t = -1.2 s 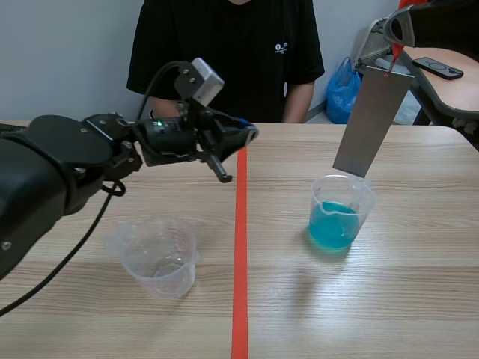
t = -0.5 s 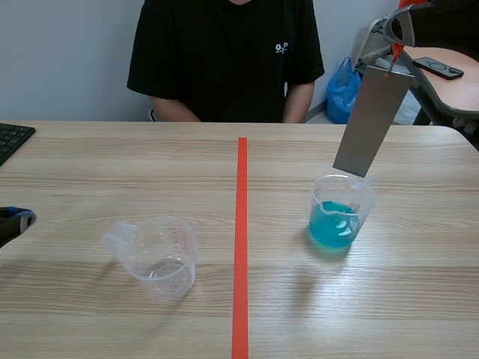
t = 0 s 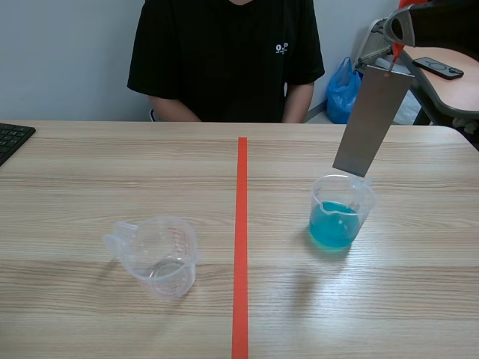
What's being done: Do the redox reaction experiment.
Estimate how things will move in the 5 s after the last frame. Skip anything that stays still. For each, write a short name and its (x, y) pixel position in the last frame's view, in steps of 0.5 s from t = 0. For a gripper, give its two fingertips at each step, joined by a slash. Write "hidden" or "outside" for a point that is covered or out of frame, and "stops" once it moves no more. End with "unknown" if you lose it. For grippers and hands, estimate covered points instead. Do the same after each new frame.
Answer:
metal plate with red clip: (373, 113) (373, 113) (364, 106) (338, 105) (244, 127) (169, 150) (155, 171) (152, 177) (150, 181) (153, 196) (159, 218)
robot's right gripper: (393, 24)/(394, 22) (393, 24)/(394, 22) (393, 22)/(394, 21) (360, 9)/(361, 7) (240, 19)/(241, 18) (146, 64)/(147, 62) (121, 95)/(122, 93) (121, 90)/(122, 88) (102, 108)/(103, 106) (125, 137)/(126, 136) (137, 163)/(138, 161)

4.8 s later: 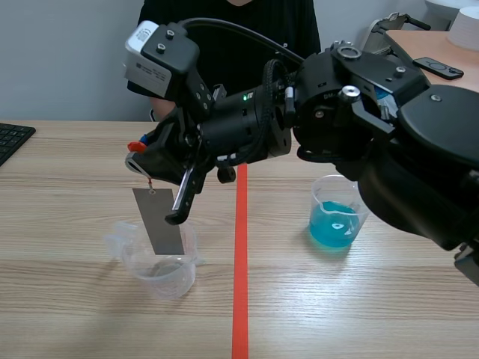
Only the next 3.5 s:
metal plate with red clip: (158, 214) (161, 224) (152, 241) (144, 258) (137, 271) stops
robot's right gripper: (131, 159)/(132, 157) (131, 170)/(136, 159) (89, 239)/(122, 166) (56, 244)/(97, 141) (263, 219)/(287, 145) (352, 143)/(379, 92) (330, 179)/(379, 135) (312, 248)/(368, 175)

